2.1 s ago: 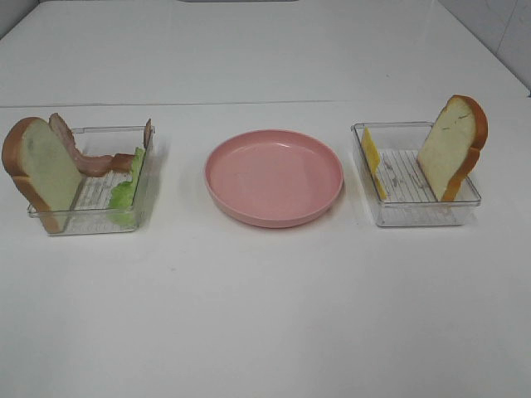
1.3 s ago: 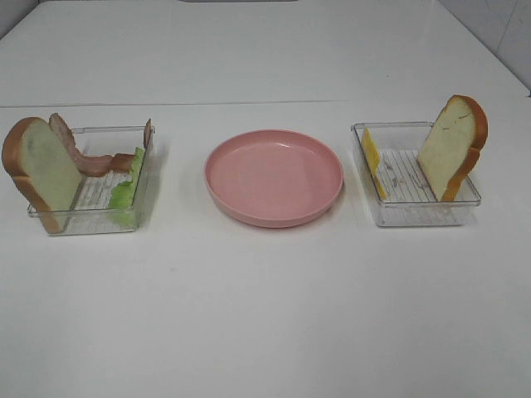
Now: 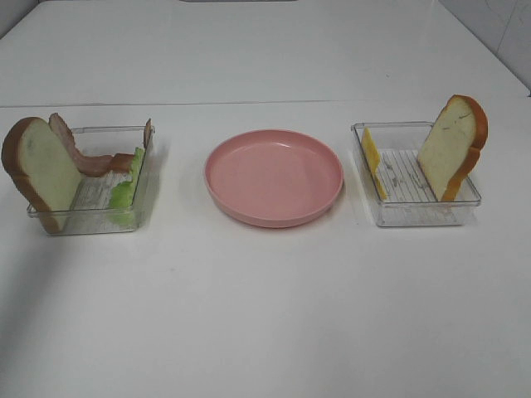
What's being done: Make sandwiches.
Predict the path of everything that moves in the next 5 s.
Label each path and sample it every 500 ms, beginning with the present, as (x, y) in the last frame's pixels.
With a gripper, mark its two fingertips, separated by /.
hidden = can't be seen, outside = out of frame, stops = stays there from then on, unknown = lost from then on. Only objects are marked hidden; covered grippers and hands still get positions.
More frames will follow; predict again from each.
white bread slice: (42, 172) (42, 172) (42, 172) (41, 169) (39, 165) (39, 99) (146, 67) (235, 94) (252, 126) (269, 159) (274, 174)
black robot gripper: outside (0, 129)/(56, 133) (0, 168)/(74, 172) (13, 166)/(61, 169) (26, 163)/(49, 166) (26, 95)/(37, 97) (137, 65)/(147, 65) (222, 88)/(242, 84) (225, 106)/(264, 99) (229, 124)/(286, 115) (172, 106)/(244, 105)

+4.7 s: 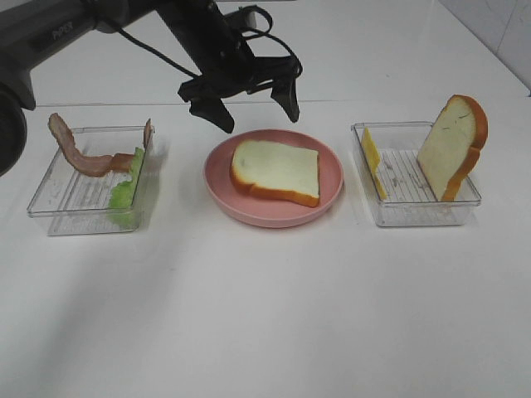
green lettuce leaf: (127, 188) (127, 188) (127, 188) (127, 188) (127, 188) (127, 188) (127, 188) (127, 188) (130, 177) (158, 133) (251, 87)
black robot gripper: (230, 132)/(295, 121) (134, 89)/(210, 95) (77, 88)/(158, 102) (79, 149)/(154, 160) (88, 172)/(157, 180) (99, 176)/(151, 183) (110, 177)/(141, 181) (119, 176)/(136, 178) (125, 165)/(132, 165) (144, 120)/(151, 120) (234, 78)/(241, 76)

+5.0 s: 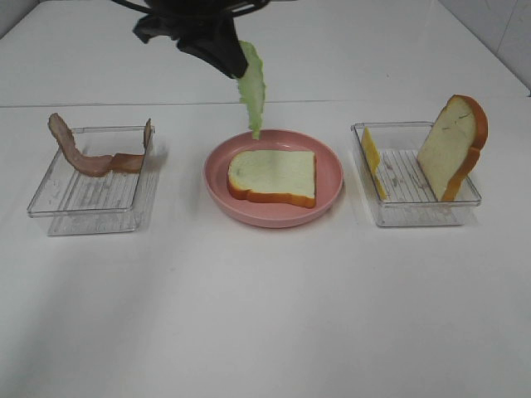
green lettuce leaf: (251, 87) (322, 138) (291, 163) (280, 166) (270, 168) stops
black robot gripper: (234, 78)/(241, 76) (310, 129)/(317, 127) (265, 153)/(271, 152) (235, 140)/(271, 147) (202, 112)/(265, 125) (134, 37)/(212, 49) (20, 54)/(78, 65) (11, 98)/(76, 102) (25, 118)/(78, 120) (38, 132)/(73, 133) (44, 137)/(70, 138)

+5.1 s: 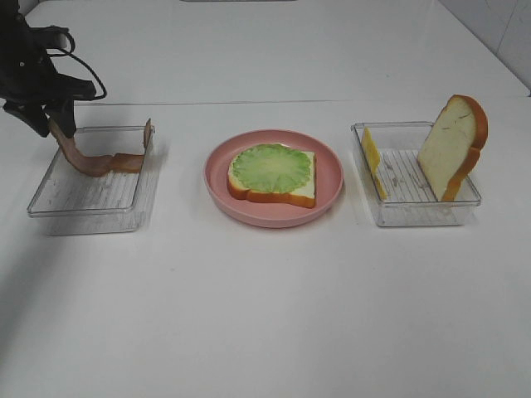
long bacon strip: (76, 153) (78, 153) (72, 81) (179, 25) (274, 37) (318, 100) (317, 142) (296, 157) (276, 160) (269, 165) (269, 165)
black robot gripper: (45, 137)/(70, 138) (56, 136)/(62, 135) (61, 62)/(66, 61) outside (304, 47)/(312, 45) (313, 88)/(321, 85) (302, 126)/(309, 124) (273, 138)/(279, 136) (246, 134)/(262, 136) (204, 112)/(267, 126) (186, 60)/(258, 74)

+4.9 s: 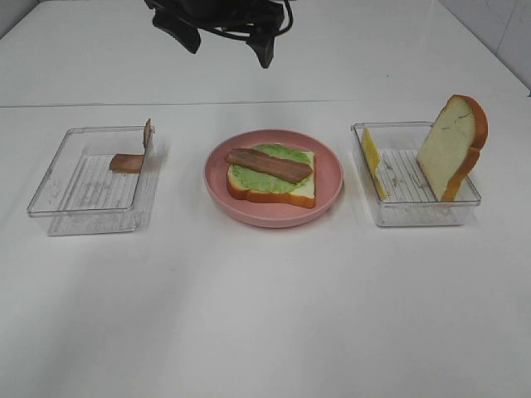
brown bacon strip: (136, 154) (136, 154) (136, 154) (136, 154) (136, 154) (136, 154) (156, 110) (231, 80) (290, 94) (313, 125) (301, 143)
black robot gripper: (193, 53)/(265, 68) (157, 86)/(227, 96) (121, 118)/(188, 125) (111, 138)/(169, 143) (127, 139)/(155, 141) (139, 141)/(149, 140) (153, 96)/(159, 94) (224, 65)/(230, 63) (290, 75)/(297, 73) (310, 105)/(316, 102) (286, 127)/(292, 125)

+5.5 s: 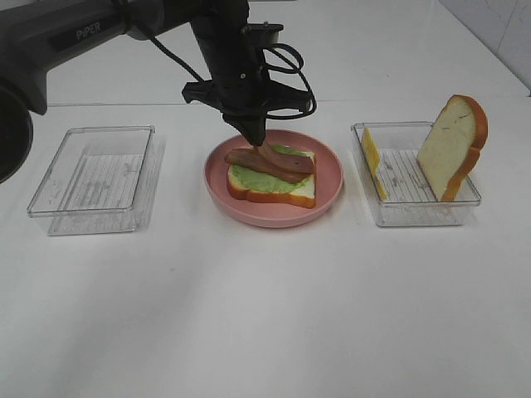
brown bacon strip: (280, 158) (274, 164) (267, 170) stops
black robot gripper: (256, 146)/(261, 145) (233, 120)/(271, 126) (211, 94)/(282, 107) (94, 72)/(133, 85) (0, 55)/(14, 67) outside outside outside outside outside outside

